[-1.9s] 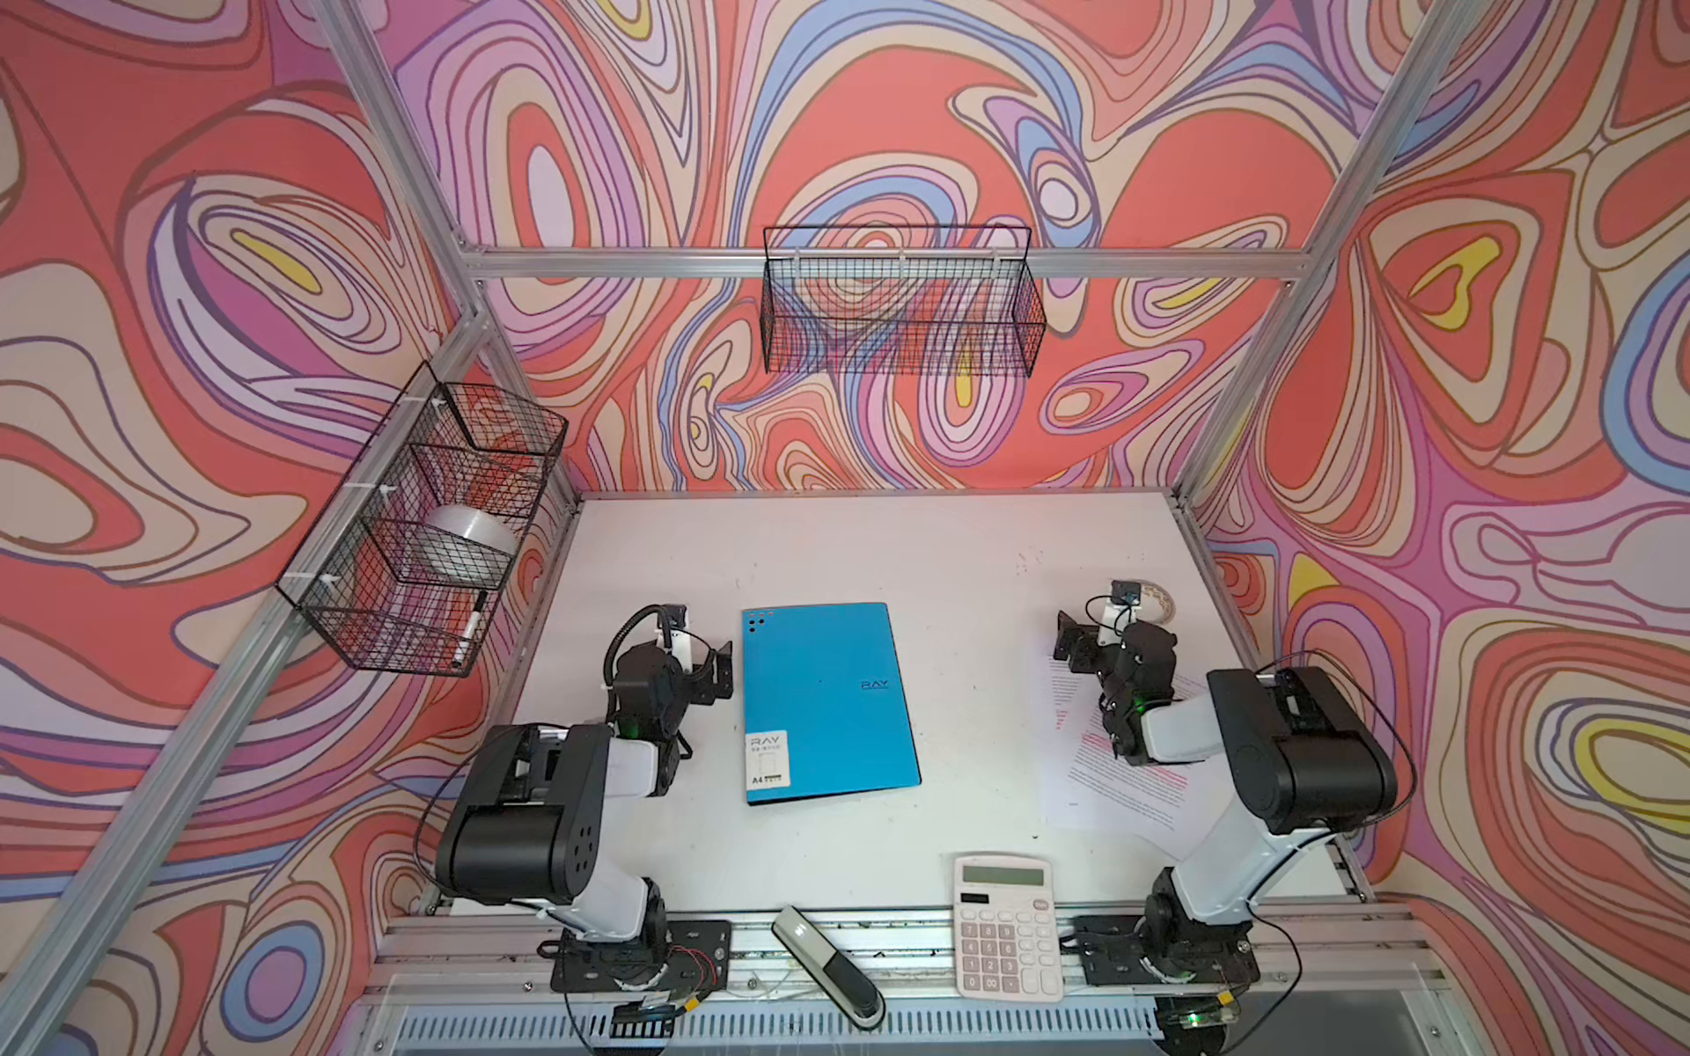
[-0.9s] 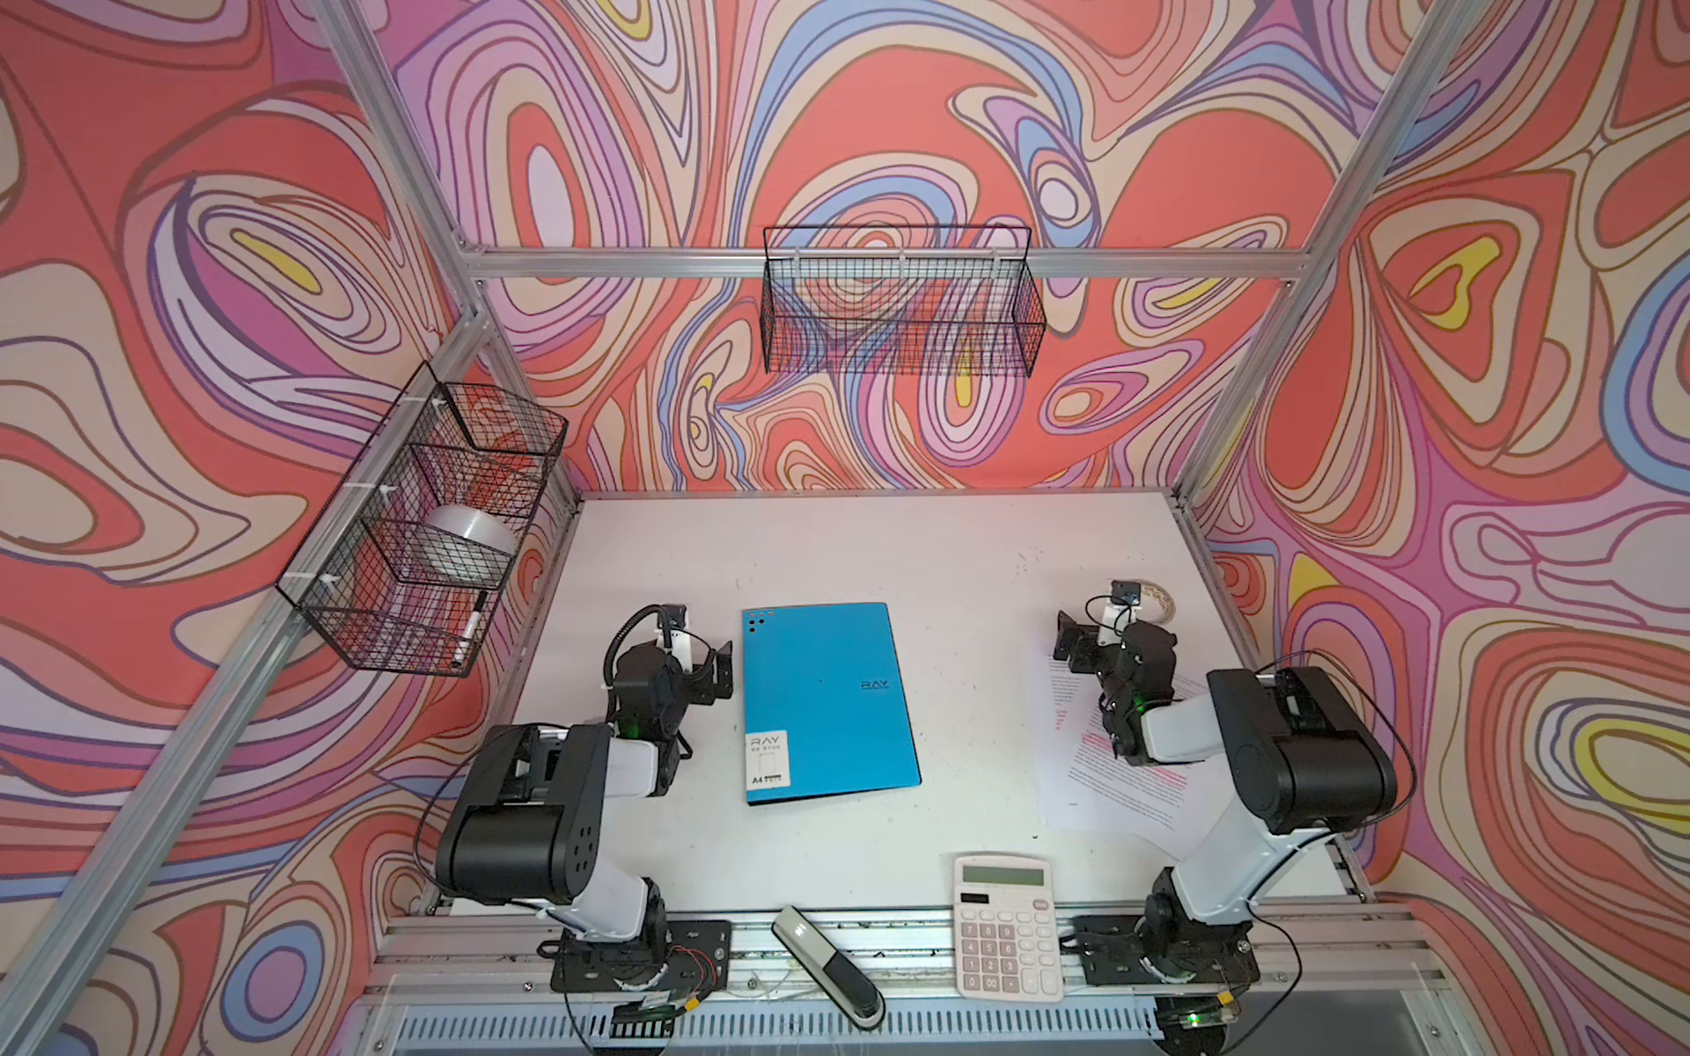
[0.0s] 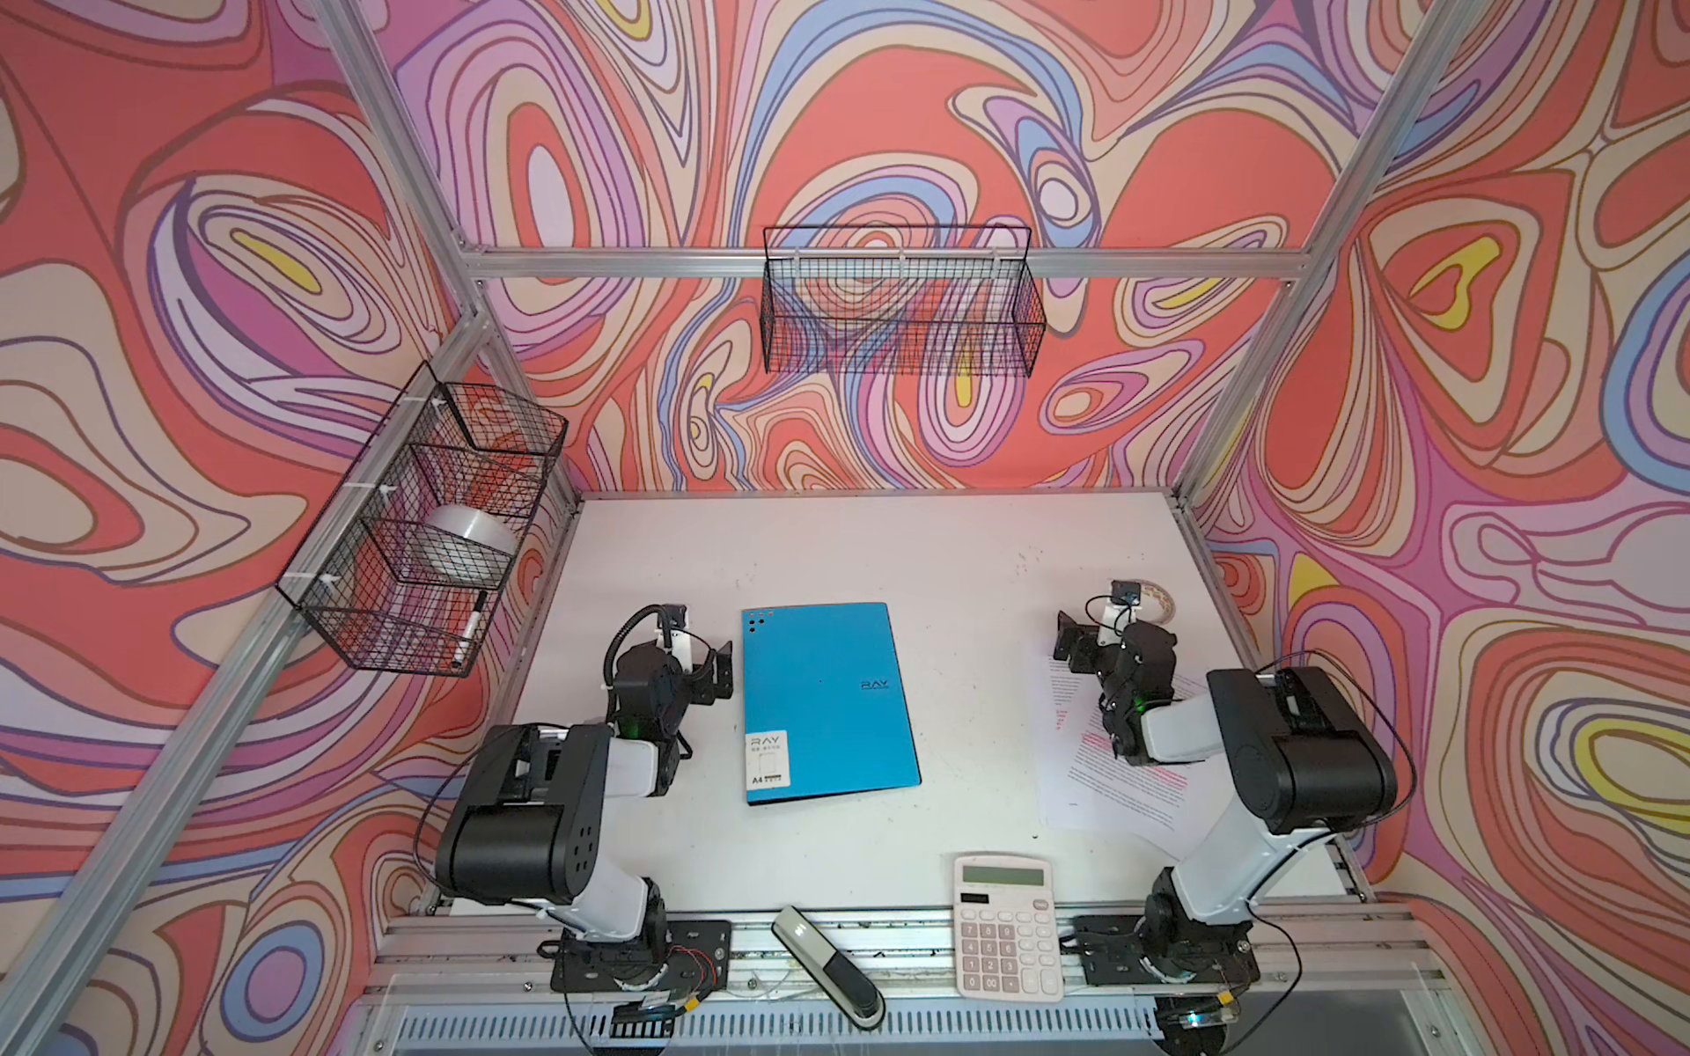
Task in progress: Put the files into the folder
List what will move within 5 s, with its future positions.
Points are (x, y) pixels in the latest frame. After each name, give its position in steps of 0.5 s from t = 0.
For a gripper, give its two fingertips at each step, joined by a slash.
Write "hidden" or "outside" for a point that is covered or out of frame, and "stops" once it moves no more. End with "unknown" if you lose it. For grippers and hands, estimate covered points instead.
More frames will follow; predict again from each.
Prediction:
left gripper: (729, 644)/(713, 649) (729, 602)/(710, 605) (763, 617)/(752, 592) (788, 674)/(780, 641) (792, 698)/(787, 661) (805, 706)/(798, 667) (825, 684)/(813, 645) (808, 674)/(816, 635) (801, 768)/(778, 743) (792, 746)/(762, 731) (802, 721)/(767, 718)
right gripper: (1059, 618)/(1075, 623) (1076, 576)/(1092, 578) (1070, 578)/(1091, 561) (1020, 660)/(1046, 629) (987, 692)/(1016, 661) (957, 696)/(986, 663) (940, 691)/(969, 656) (931, 683)/(960, 646) (926, 669)/(957, 632) (928, 657)/(960, 622) (932, 655)/(963, 618)

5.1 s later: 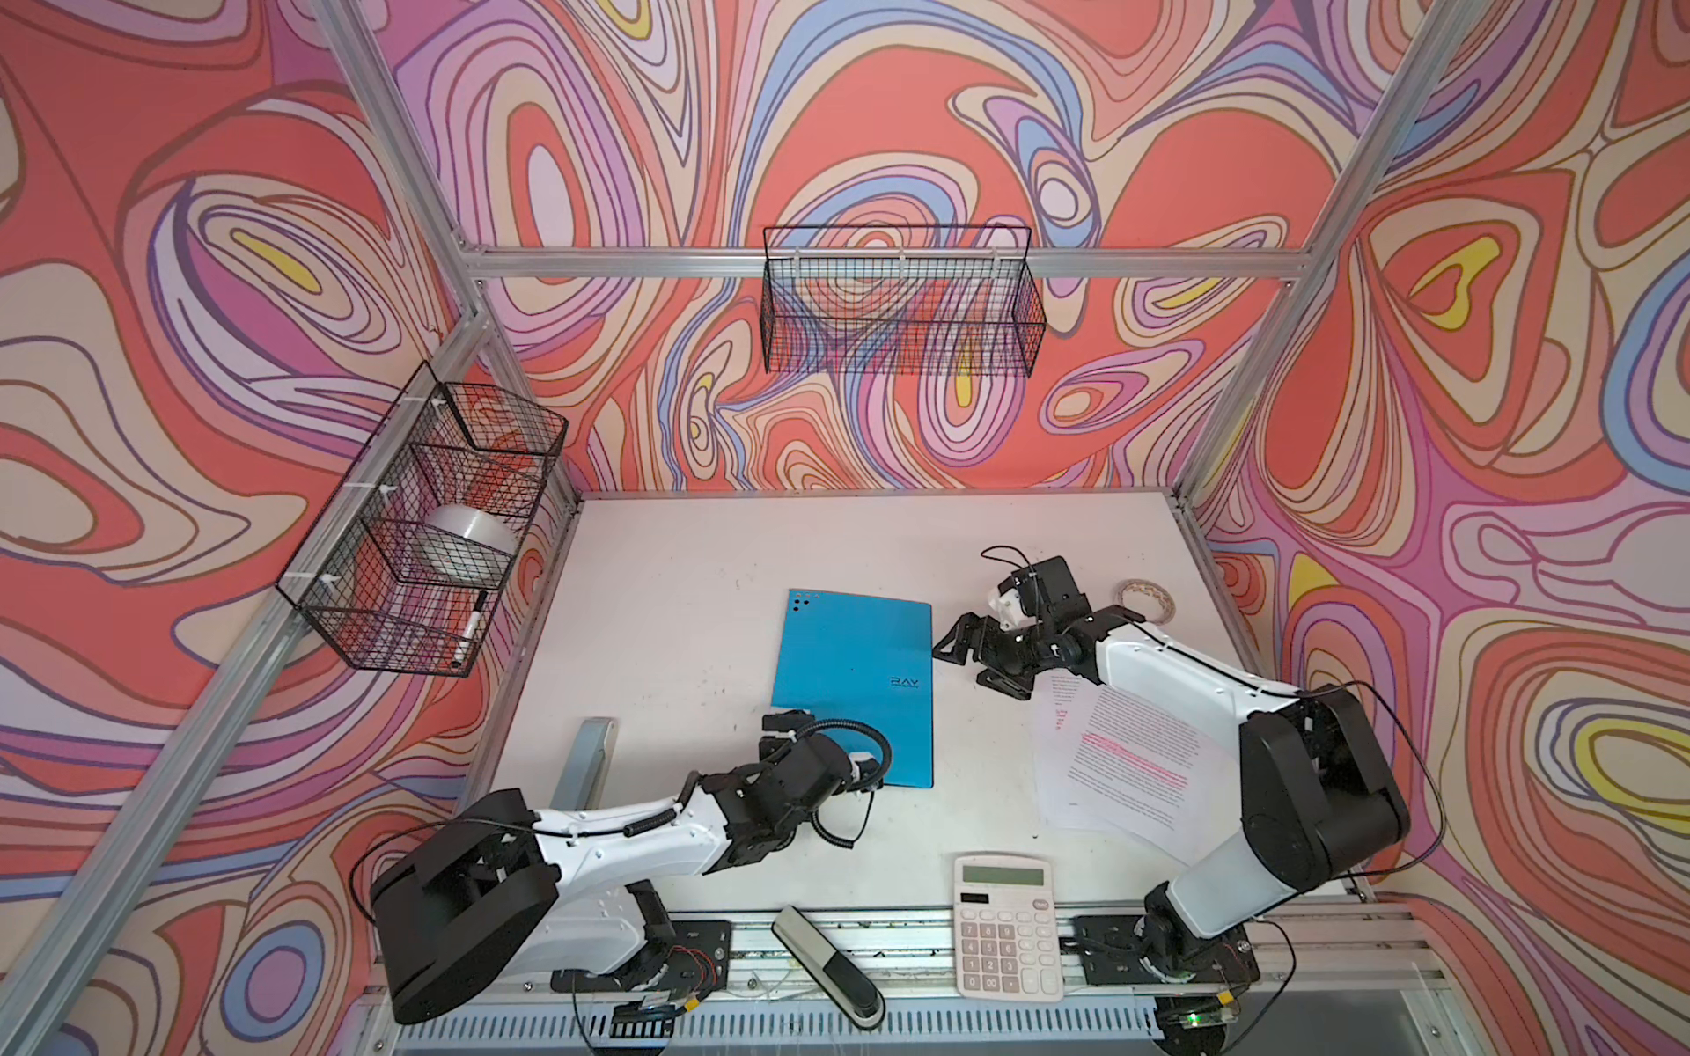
blue folder with black interior: (853, 689) (858, 678) (858, 674) (858, 671) (858, 669) (856, 666) (854, 662) stops
left gripper: (805, 718)/(768, 718) (805, 700)/(763, 705) (803, 692)/(758, 702) (803, 689)/(758, 700) (803, 687)/(758, 700) (803, 684)/(758, 695) (754, 644)/(716, 657) (790, 634)/(776, 612) (835, 583)/(842, 549) (863, 536)/(855, 504) (863, 539)/(858, 504)
right gripper: (932, 655)/(964, 618) (929, 652)/(964, 615) (917, 662)/(951, 625) (908, 671)/(943, 636) (899, 669)/(935, 636) (890, 658)/(930, 629) (887, 643)/(925, 617) (885, 623)/(919, 602) (842, 628)/(879, 602) (813, 623)/(853, 599) (813, 607)/(850, 586)

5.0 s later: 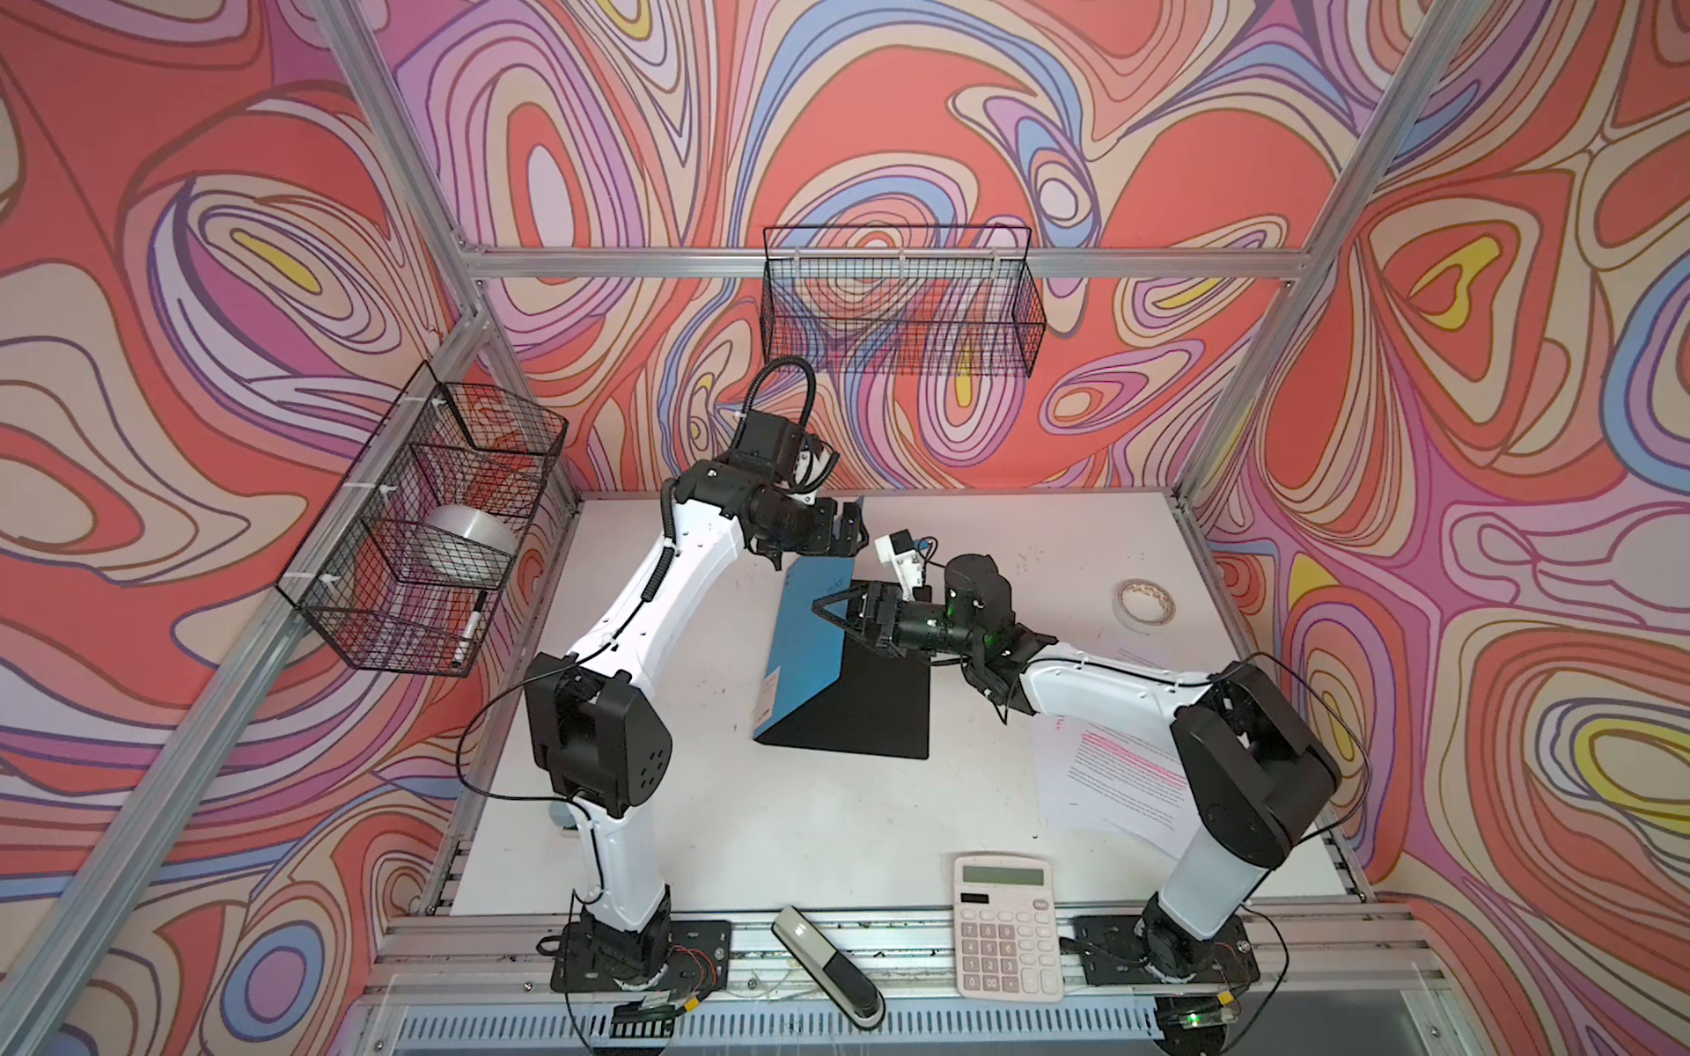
blue folder with black interior: (845, 652) (845, 652) (842, 649) (829, 647) (827, 647) (827, 649) (808, 665) (798, 673) (845, 655) stops
left gripper: (863, 539)/(858, 504) (853, 541)/(848, 507) (837, 541)/(837, 512) (822, 549)/(825, 518) (812, 550)/(816, 521) (795, 554)/(800, 523) (750, 557)/(758, 525) (731, 557)/(742, 525) (755, 552)/(745, 515) (742, 565)/(731, 531) (745, 568)/(734, 533)
right gripper: (813, 607)/(850, 586) (811, 591)/(848, 576) (811, 591)/(845, 576) (804, 588)/(838, 573) (797, 588)/(827, 573) (795, 597)/(800, 573) (806, 618)/(829, 602) (853, 655)/(871, 631) (874, 665)/(892, 639) (871, 655)/(890, 631) (857, 684)/(868, 666)

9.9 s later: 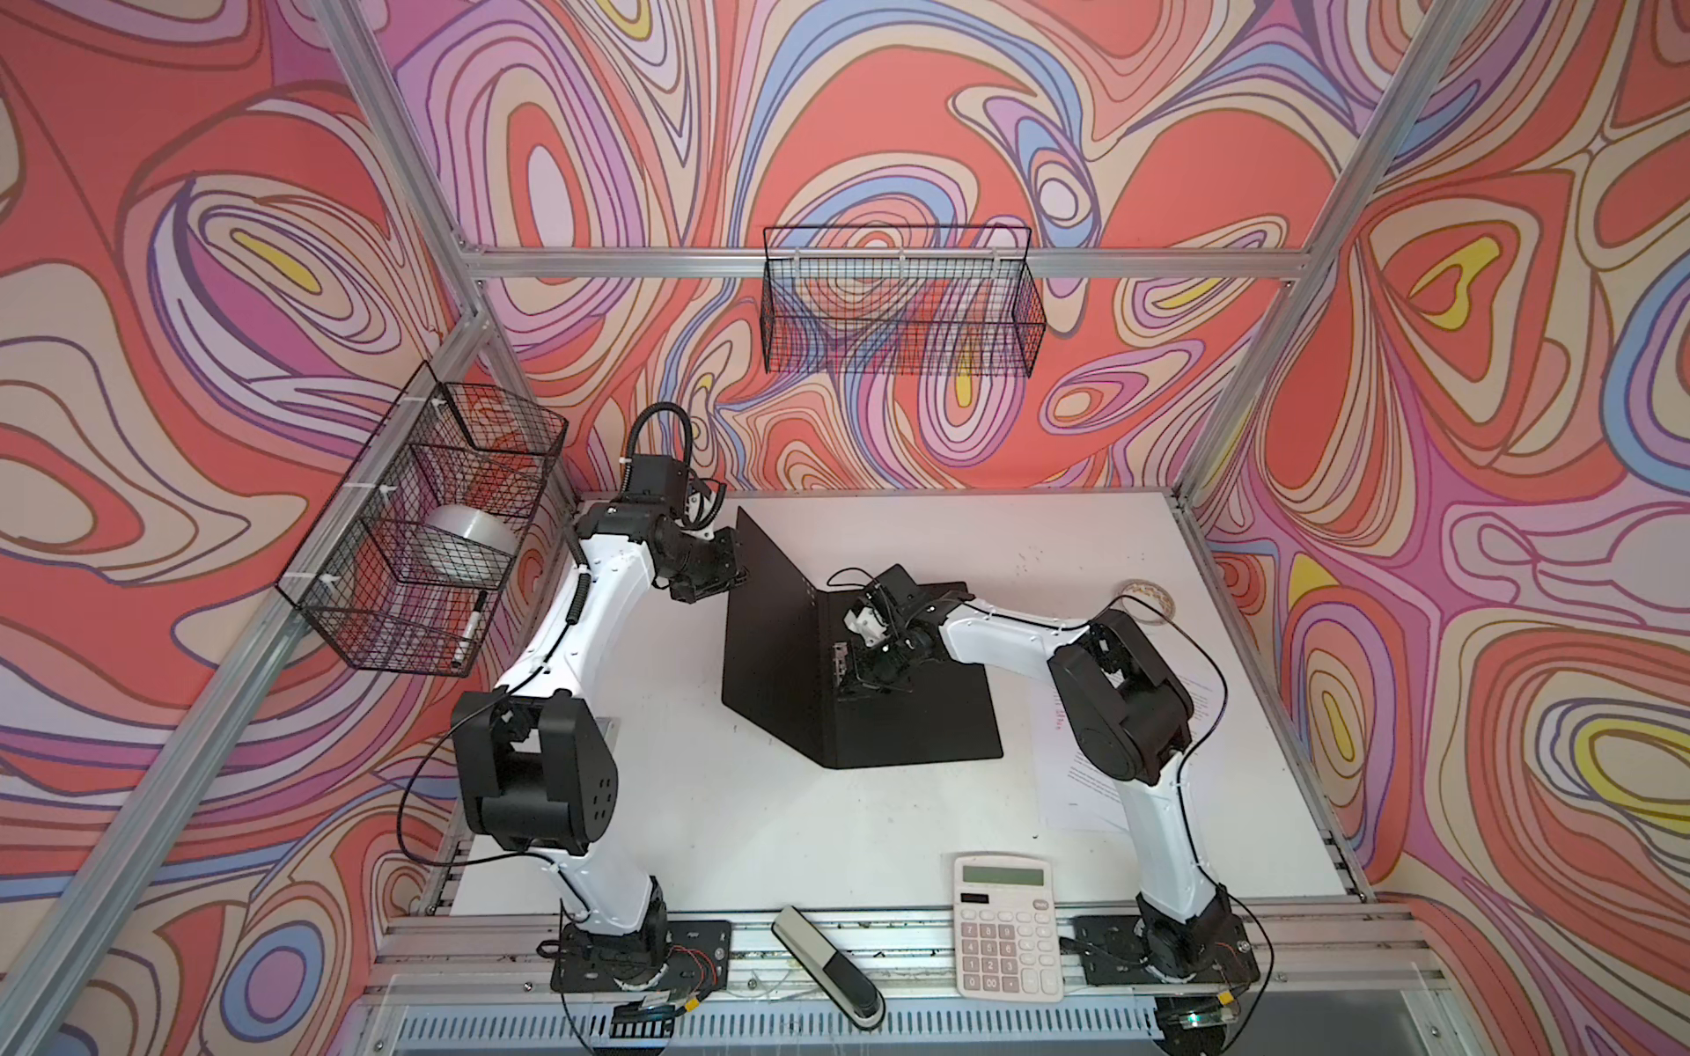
right gripper: (840, 689)/(853, 671) (837, 689)/(850, 671) (837, 689)/(850, 671) (841, 689)/(852, 671) (845, 685)/(855, 667) (844, 675)/(854, 656) (839, 662)/(849, 643) (837, 626)/(851, 602) (869, 654)/(881, 629) (892, 681)/(905, 655) (879, 684)/(892, 657)

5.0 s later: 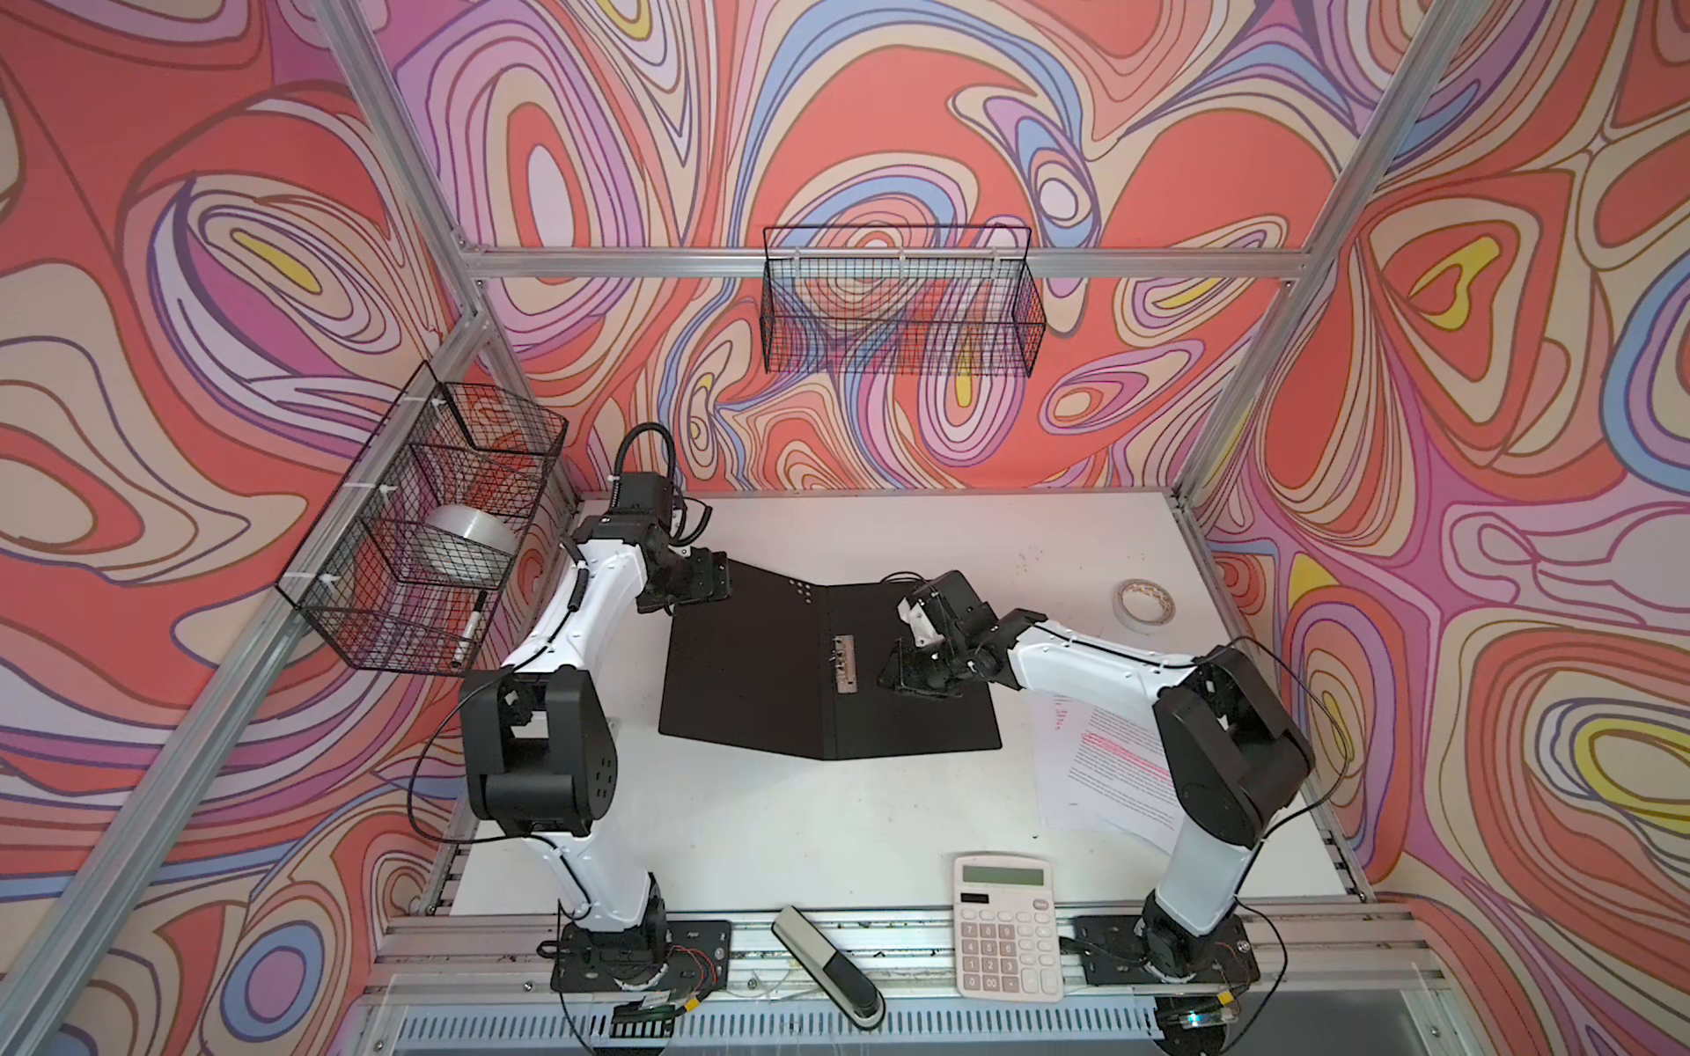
left gripper: (729, 589)/(723, 554) (729, 586)/(723, 552) (736, 582)/(726, 549) (739, 601)/(731, 567) (741, 605)/(731, 570) (742, 605)/(731, 570) (754, 605)/(745, 573) (814, 650)/(836, 611) (861, 663)/(893, 634) (863, 670)/(894, 643) (866, 678)/(895, 651)
right gripper: (879, 684)/(892, 657) (875, 686)/(888, 662) (853, 670)/(864, 651) (834, 656)/(845, 638) (822, 641)/(835, 621) (820, 619)/(834, 596) (851, 597)/(861, 570) (980, 637)/(984, 599) (1064, 680)/(1077, 638) (1058, 698)/(1072, 657) (1052, 716)/(1067, 676)

